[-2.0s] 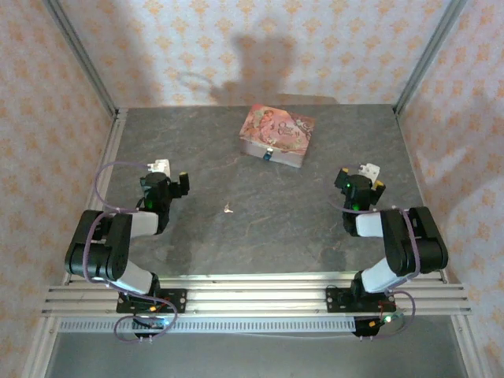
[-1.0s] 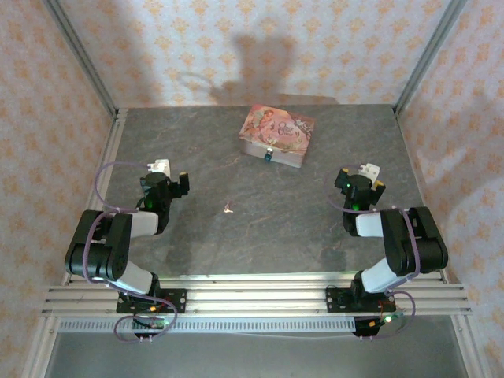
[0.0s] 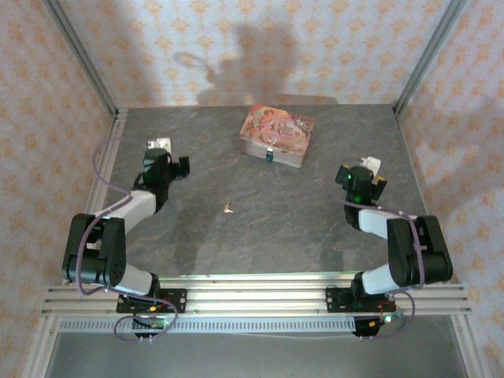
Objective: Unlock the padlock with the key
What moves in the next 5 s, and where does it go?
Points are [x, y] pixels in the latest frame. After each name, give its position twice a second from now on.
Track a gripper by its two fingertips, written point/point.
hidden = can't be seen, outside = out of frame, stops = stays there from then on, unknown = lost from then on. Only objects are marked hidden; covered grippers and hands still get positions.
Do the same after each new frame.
pink illustrated tin box: [276, 135] [276, 135] [281, 138] [288, 149] [295, 162] [299, 169] stops
small blue padlock: [269, 157] [269, 156] [272, 159] [279, 170] [286, 184] [292, 193] [292, 194] hidden hidden hidden hidden
robot's left gripper: [157, 160]/[182, 159] [210, 117]/[229, 113] [245, 131]/[257, 129] [257, 160]/[269, 160] [252, 162]/[268, 163] [210, 193]/[228, 194] [215, 204]/[226, 203] [223, 205]/[231, 205] [224, 207]/[228, 207] [226, 207]/[226, 207] [231, 211]/[231, 211]
robot's right gripper: [349, 168]/[376, 177] [313, 129]/[335, 144] [305, 144]/[317, 153] [318, 172]/[331, 181] [320, 178]/[339, 191] [301, 184]/[322, 193] [291, 189]/[312, 196] [290, 191]/[312, 198] [290, 191]/[312, 199] [289, 193]/[309, 201] [287, 196]/[304, 205]

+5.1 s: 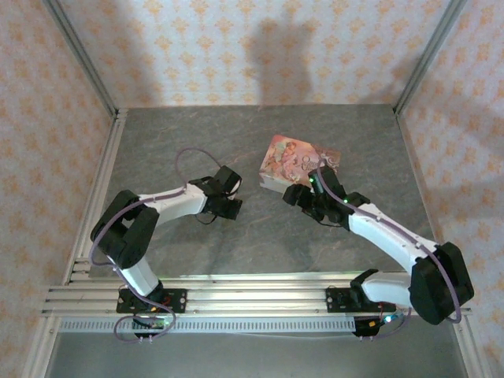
small silver keys on a ring: hidden hidden [254, 188] [265, 190] [266, 197] [266, 197] [265, 197] [273, 196] [284, 192] [275, 192] [265, 191]
robot's left gripper: [232, 211]/[232, 211] [236, 209]/[236, 209] [248, 193]/[248, 193] [261, 190]/[261, 190] [263, 197]/[263, 197] [262, 198]/[262, 198] [262, 198]/[262, 198] [251, 190]/[260, 193] [229, 186]/[244, 190] [251, 187]/[259, 194] [259, 189]/[262, 193]
robot's right gripper: [287, 196]/[304, 206] [288, 193]/[303, 203] [281, 186]/[293, 195] [270, 185]/[275, 189] [266, 186]/[269, 188] [267, 190]/[273, 193] [268, 193]/[269, 193] [276, 190]/[276, 190] [288, 175]/[288, 175] [273, 187]/[273, 187] [268, 184]/[268, 183]

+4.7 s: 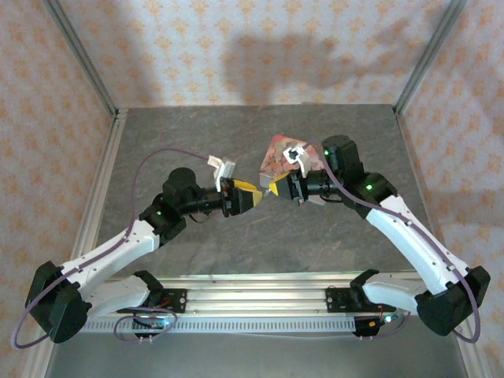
pink illustrated tin box: [299, 169] [299, 169] [299, 169] [299, 169] [299, 169] [299, 169] [299, 169] [299, 169] [293, 166] [278, 167] [263, 170]
small blue padlock: hidden hidden hidden hidden hidden hidden [292, 194] [291, 193] [287, 190] [277, 191] [266, 196]
small silver keys on a ring: [267, 193] [264, 190] [265, 194] [264, 194] [263, 194] [263, 193] [256, 194] [246, 165] hidden hidden hidden
robot's left gripper: [256, 188]/[261, 194] [261, 189]/[263, 192] [262, 192]/[262, 193] [261, 191]/[263, 193] [261, 191]/[263, 193] [262, 192]/[262, 192] [254, 193]/[254, 193] [245, 164]/[246, 164] [252, 162]/[252, 162] [236, 177]/[237, 177] [222, 172]/[222, 172]
robot's right gripper: [271, 186]/[271, 185] [267, 183]/[267, 183] [267, 182]/[267, 182] [266, 182]/[266, 182] [266, 184]/[266, 183] [266, 183]/[266, 183] [285, 169]/[300, 168] [331, 179]/[354, 193] [318, 176]/[336, 186] [294, 172]/[312, 178] [285, 176]/[303, 184]

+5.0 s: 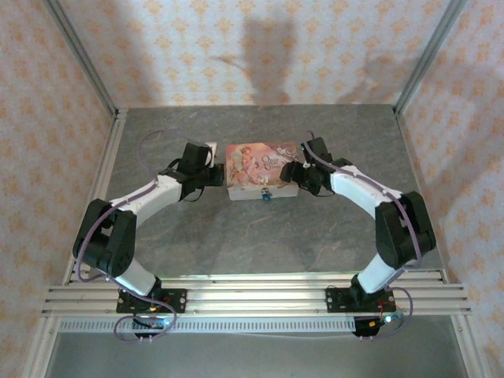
small silver keys on a ring: hidden hidden [221, 205] [225, 214] [228, 216] [228, 197] [230, 179] [230, 179] [230, 182] stops
robot's left gripper: [222, 173]/[222, 173] [210, 178]/[210, 178] [219, 204]/[219, 204] [227, 213]/[227, 213] [225, 218]/[225, 218] [226, 197]/[226, 197] [229, 180]/[229, 180] [226, 179]/[226, 179] [228, 182]/[228, 182] [230, 184]/[230, 184] [226, 187]/[229, 187]
robot's right gripper: [285, 176]/[303, 184] [282, 195]/[297, 197] [266, 203]/[277, 203] [261, 192]/[277, 194] [259, 191]/[275, 195] [245, 176]/[258, 179] [234, 175]/[242, 179] [236, 175]/[242, 178] [233, 174]/[239, 177] [231, 176]/[231, 176] [230, 182]/[230, 182]

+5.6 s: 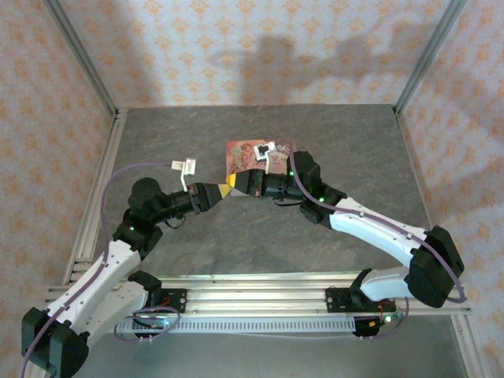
small silver keys on a ring: [231, 186] [230, 185] [229, 187] [227, 197] [225, 203] [225, 206] [226, 207] [225, 212] [226, 216] [230, 209] [234, 202]
robot's left gripper: [228, 187]/[229, 187] [228, 185]/[228, 185] [227, 188]/[227, 188] [225, 199]/[225, 199] [221, 207]/[221, 207] [222, 210]/[222, 210] [223, 210]/[223, 210] [222, 213]/[222, 213] [221, 222]/[221, 222] [226, 214]/[226, 214] [231, 204]/[231, 204]
robot's right gripper: [228, 180]/[228, 180] [228, 178]/[228, 178] [231, 180]/[236, 180] [248, 180]/[256, 181] [265, 195]/[278, 196] [261, 195]/[274, 196] [256, 190]/[269, 191] [259, 188]/[266, 188] [256, 191]/[260, 190] [252, 189]/[255, 189] [250, 182]/[253, 183]

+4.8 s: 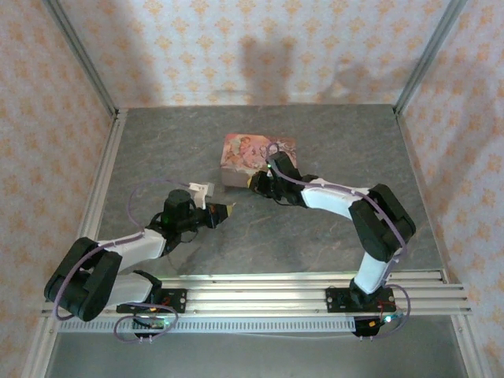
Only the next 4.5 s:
pink illustrated tin box: [258, 162] [255, 163] [252, 164] [250, 165] [250, 165] [250, 163] stops
small silver keys on a ring: [233, 205] [235, 196] [236, 187] [233, 185] [223, 194] [218, 199] [217, 201] stops
robot's left gripper: [230, 208]/[230, 208] [233, 200]/[233, 200] [236, 190]/[236, 190] [232, 188]/[232, 188] [217, 198]/[217, 198] [214, 203]/[214, 203] [214, 203]/[214, 203] [213, 205]/[213, 205] [214, 206]/[214, 206] [223, 206]/[223, 206]
robot's right gripper: [251, 185]/[254, 186] [248, 180]/[250, 181] [245, 177]/[245, 177] [250, 178]/[250, 179] [237, 194]/[250, 194] [238, 185]/[252, 187] [239, 183]/[251, 184] [243, 182]/[250, 182] [245, 182]/[247, 182] [242, 182]/[244, 182]

